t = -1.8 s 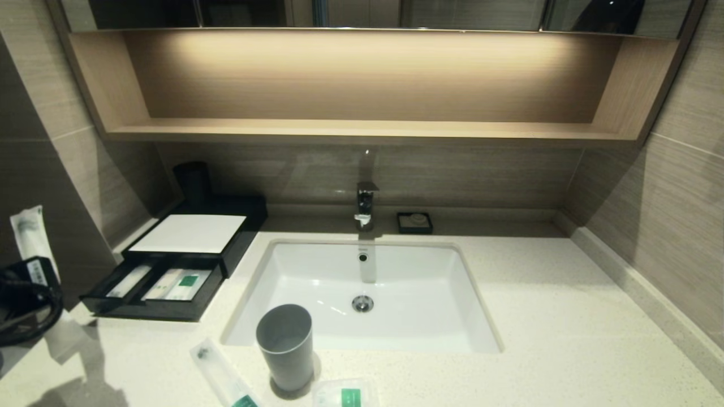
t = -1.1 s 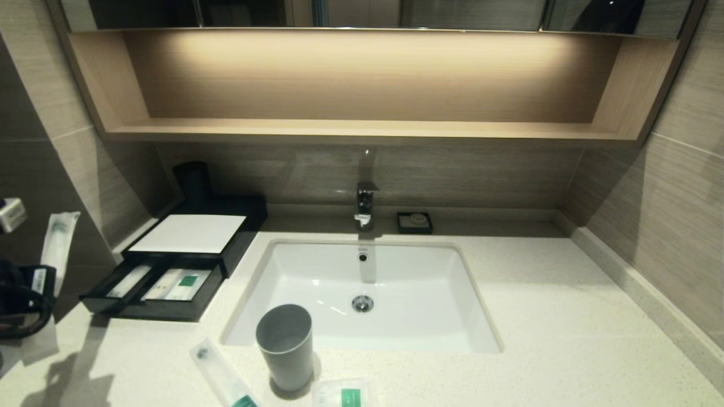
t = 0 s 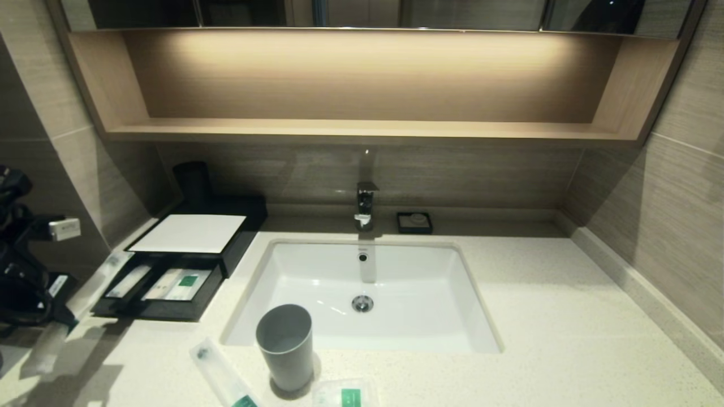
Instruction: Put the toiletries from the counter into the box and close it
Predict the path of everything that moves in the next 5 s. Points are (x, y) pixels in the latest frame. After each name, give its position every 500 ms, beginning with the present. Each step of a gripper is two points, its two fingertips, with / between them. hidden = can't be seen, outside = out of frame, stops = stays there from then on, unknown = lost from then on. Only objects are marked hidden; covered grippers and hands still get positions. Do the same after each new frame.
white wrapped toothbrush packet: (74, 312) (60, 328) (57, 330) (61, 318) (68, 315) (82, 307) (93, 301) (100, 297) (104, 294) (107, 292) (111, 291)
robot's left gripper: (60, 323)/(66, 323) (44, 339)/(50, 339) (44, 344)/(49, 343) (52, 322)/(57, 322) (56, 320)/(62, 320) (69, 316)/(74, 316) (84, 310)/(89, 310) (90, 304)/(95, 303) (99, 299)/(103, 299) (105, 296)/(109, 296) (108, 293)/(113, 293)

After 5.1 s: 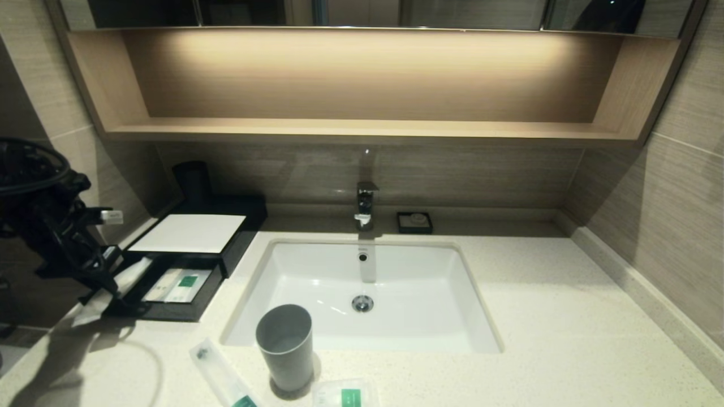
white wrapped toothbrush packet: (112, 291) (115, 288) (119, 285) (122, 283) (124, 283) (125, 282) (126, 282) (128, 281) (130, 280) (133, 281) (136, 283)
robot's left gripper: (109, 293)/(113, 292) (115, 288)/(119, 288) (121, 283)/(125, 283) (125, 279)/(129, 279) (128, 274)/(132, 274) (131, 269)/(135, 269) (132, 265)/(136, 265) (134, 269)/(138, 269) (134, 269)/(138, 269) (123, 267)/(146, 269) (112, 263)/(149, 267)

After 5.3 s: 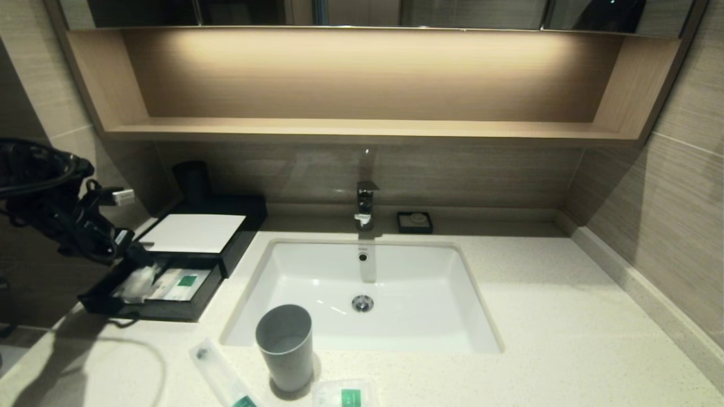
robot's left gripper: (111, 263)/(153, 267) (100, 252)/(149, 252) (92, 250)/(128, 243) (96, 258)/(98, 257) (105, 310)/(107, 309) (119, 350)/(122, 349) (151, 349)/(153, 348) (147, 349)/(149, 347) (127, 369)/(130, 367) (142, 387)/(144, 386) outside

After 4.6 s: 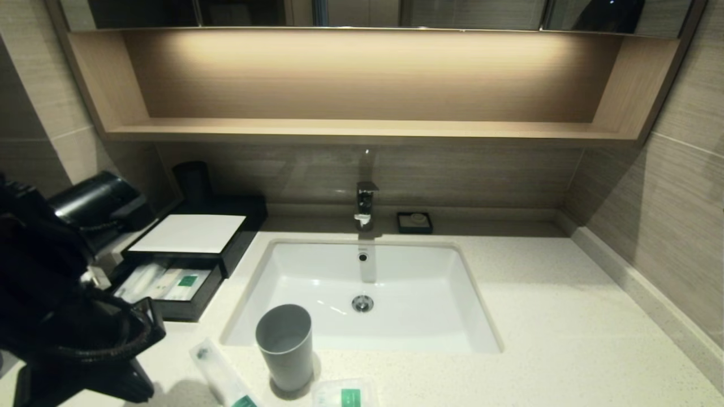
robot's left gripper: (145, 391)/(148, 389) outside outside outside outside outside outside outside outside/(240, 406) outside/(261, 394) outside/(268, 391)

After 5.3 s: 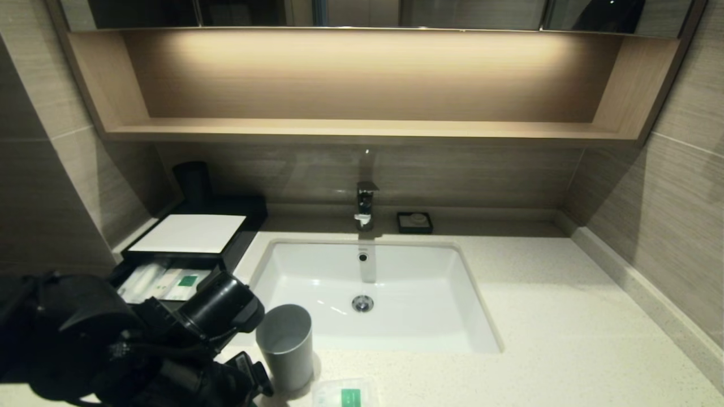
robot's left gripper: outside/(269, 390) outside/(269, 392) outside/(268, 394) outside/(265, 396) outside/(262, 396) outside/(260, 397) outside/(259, 397) outside/(256, 403) outside/(256, 404) outside/(256, 405) outside

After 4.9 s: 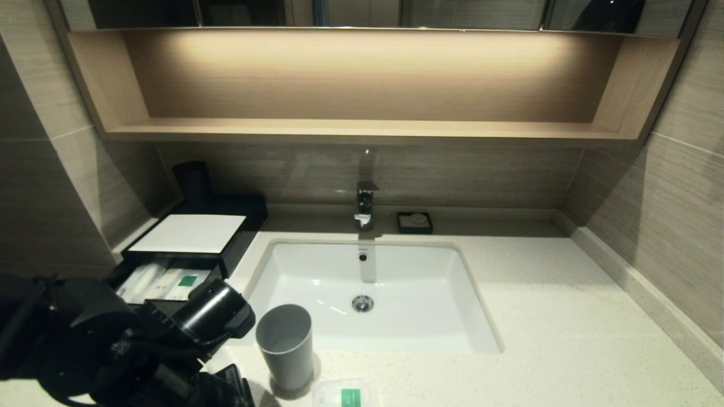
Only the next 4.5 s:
long white packet with green label: (228, 386) (227, 388) (223, 389) (214, 390) (207, 386) (204, 378) (192, 361) (169, 338) (119, 309) (92, 287)
robot's left gripper: outside outside outside outside outside outside (169, 401)/(171, 401) (147, 374)/(149, 374) (90, 338)/(92, 338) (64, 313)/(66, 313)

